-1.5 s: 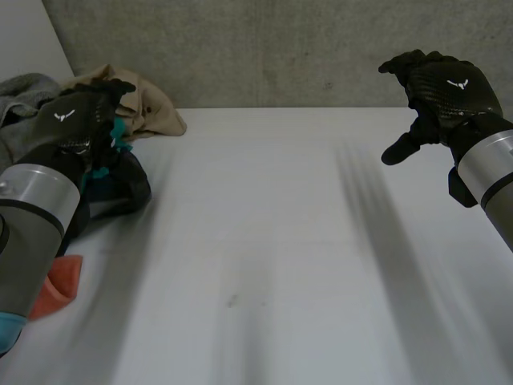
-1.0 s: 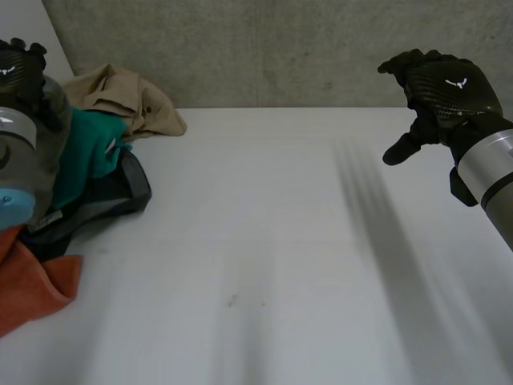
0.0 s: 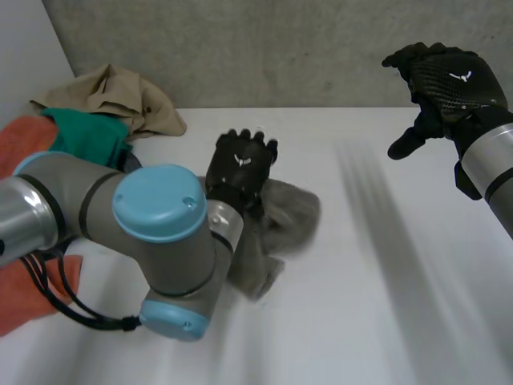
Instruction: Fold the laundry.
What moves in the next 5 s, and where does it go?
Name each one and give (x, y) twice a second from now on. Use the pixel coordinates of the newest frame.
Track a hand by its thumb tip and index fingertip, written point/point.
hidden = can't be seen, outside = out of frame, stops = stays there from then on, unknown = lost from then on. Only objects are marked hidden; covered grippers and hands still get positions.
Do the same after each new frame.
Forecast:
grey towel: (255, 229) (257, 236) (259, 243) (261, 250) (249, 237) (244, 225) (279, 196) (294, 217) (293, 225) stops
left robot hand: (258, 215)/(273, 144) (240, 214)/(255, 155) (223, 214)/(236, 166) (205, 213)/(218, 176) (201, 160)/(218, 112) (196, 159)/(212, 108) (215, 190)/(232, 148) (207, 250)/(233, 194) (188, 226)/(211, 169) (195, 230)/(220, 190) (198, 235)/(226, 195)
right robot hand: (393, 154)/(385, 63) (380, 194)/(359, 113) (367, 233)/(332, 163) (354, 273)/(306, 213) (320, 194)/(287, 139) (273, 176)/(248, 149) (313, 199)/(287, 163) (348, 251)/(312, 200) (378, 203)/(332, 158) (355, 212)/(313, 177) (350, 207)/(313, 175)

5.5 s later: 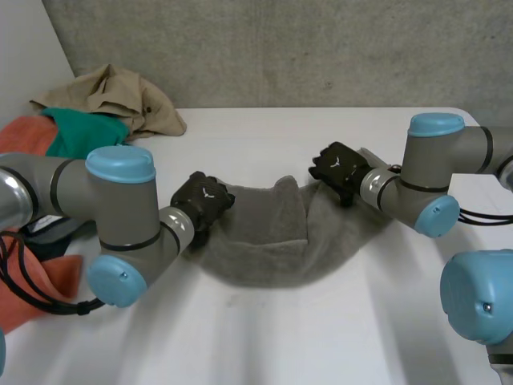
grey towel: (293, 225) (298, 203) (310, 233) (314, 243) (298, 170) (271, 49) (281, 188) (289, 215) (289, 215) (307, 230) (326, 242)
left robot hand: (200, 241)/(232, 201) (180, 180)/(199, 142) (169, 243)/(189, 189) (171, 257)/(194, 202) (174, 269)/(197, 212) outside (163, 226)/(174, 183) (144, 257)/(163, 202) (156, 257)/(170, 207) (150, 279)/(168, 229) (147, 263)/(167, 217)
right robot hand: (345, 202)/(313, 172) (380, 162)/(349, 132) (436, 261)/(399, 227) (449, 283)/(403, 241) (449, 289)/(418, 255) outside (413, 211)/(390, 178) (451, 255)/(424, 221) (449, 254)/(422, 220) (478, 272)/(453, 243) (498, 262)/(472, 237)

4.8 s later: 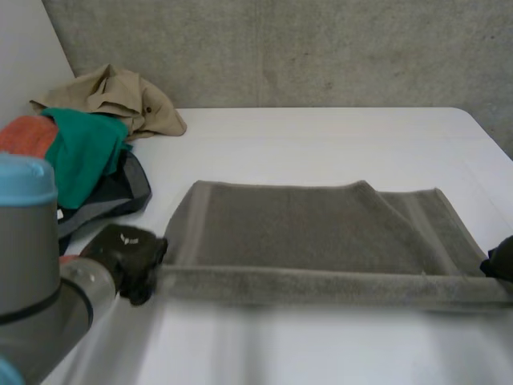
grey towel: (325, 245) (329, 237) (306, 189) (299, 198) (313, 247) (315, 231) (313, 225) (320, 228) (331, 232) (337, 235) (317, 236)
left robot hand: (139, 300)/(163, 249) (159, 209)/(172, 168) (167, 193)/(176, 152) (150, 242)/(164, 199) (139, 277)/(155, 233) (170, 207)/(177, 173) (167, 218)/(174, 167) (158, 236)/(165, 170) (155, 241)/(161, 172) (163, 241)/(170, 169) (217, 221)/(231, 146)
right robot hand: (507, 290)/(484, 267) (485, 221)/(454, 192) (450, 193)/(424, 162) (460, 225)/(433, 192) (487, 261)/(453, 230) (453, 210)/(424, 175) (453, 227)/(425, 178) (450, 228)/(419, 177) (434, 199)/(400, 159) (416, 184)/(380, 148) (391, 222)/(357, 168)

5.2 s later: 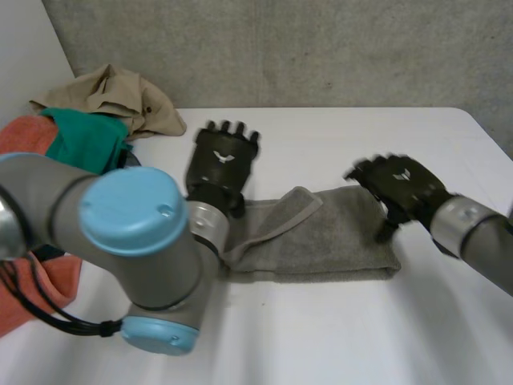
grey towel: (309, 236) (308, 236) (305, 236) (306, 236) (306, 235) (304, 236) (297, 241) (293, 245) (294, 246) (292, 246) (289, 238)
left robot hand: (238, 213)/(256, 136) (265, 234)/(283, 174) (233, 224)/(239, 175) (257, 233)/(275, 172) (245, 220)/(257, 168) (229, 219)/(239, 162) (223, 213)/(234, 136) (234, 201)/(243, 121) (235, 232)/(243, 154) (210, 258)/(212, 185) (190, 269)/(187, 197)
right robot hand: (382, 237)/(348, 176) (399, 280)/(364, 225) (385, 274)/(354, 224) (387, 276)/(357, 227) (394, 268)/(366, 225) (351, 261)/(332, 224) (298, 241)/(281, 191) (330, 225)/(301, 151) (343, 245)/(320, 177) (352, 276)/(332, 214) (338, 280)/(321, 225)

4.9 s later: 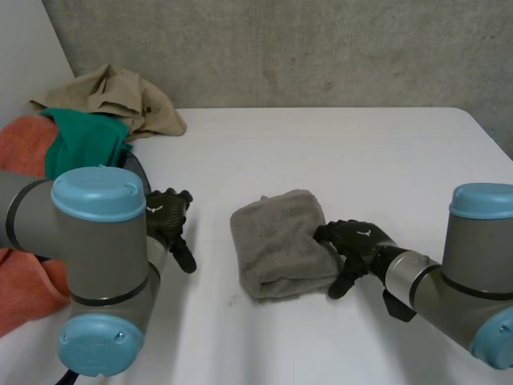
grey towel: (285, 245) (315, 201) (389, 164) (429, 171) (433, 173) (433, 173) (433, 173) (433, 173) (432, 171) (450, 168) (476, 172)
left robot hand: (190, 269)/(188, 197) (188, 269)/(186, 197) (187, 269)/(185, 197) (187, 264)/(184, 192) (183, 258)/(180, 186) (182, 259)/(179, 187) (180, 261)/(178, 190) stops
right robot hand: (334, 294)/(317, 236) (356, 210)/(342, 167) (428, 157)/(419, 125) (478, 182)/(474, 134) (480, 165)/(473, 106) (479, 175)/(475, 120) (479, 193)/(479, 143) (477, 203)/(481, 161) (469, 192)/(474, 161) (486, 173)/(491, 146) outside

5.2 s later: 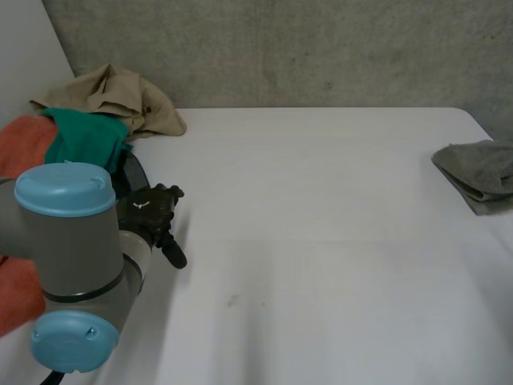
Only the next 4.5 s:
orange towel: (28, 233) (28, 233) (28, 233) (28, 233) (28, 233) (28, 233) (27, 233) (74, 238) (153, 247) (232, 256)
left robot hand: (181, 265)/(180, 192) (166, 245)/(164, 171) (151, 226)/(147, 150) (64, 221)/(61, 151) (6, 207)/(4, 152) (9, 180)/(6, 136) outside outside outside (131, 180)/(137, 128)
right robot hand: outside outside (366, 196)/(341, 132) (350, 243)/(317, 179) (340, 274)/(302, 210) (343, 270)/(307, 206) (345, 269)/(309, 204) (351, 260)/(316, 195) (359, 243)/(326, 177) (368, 227)/(336, 160)

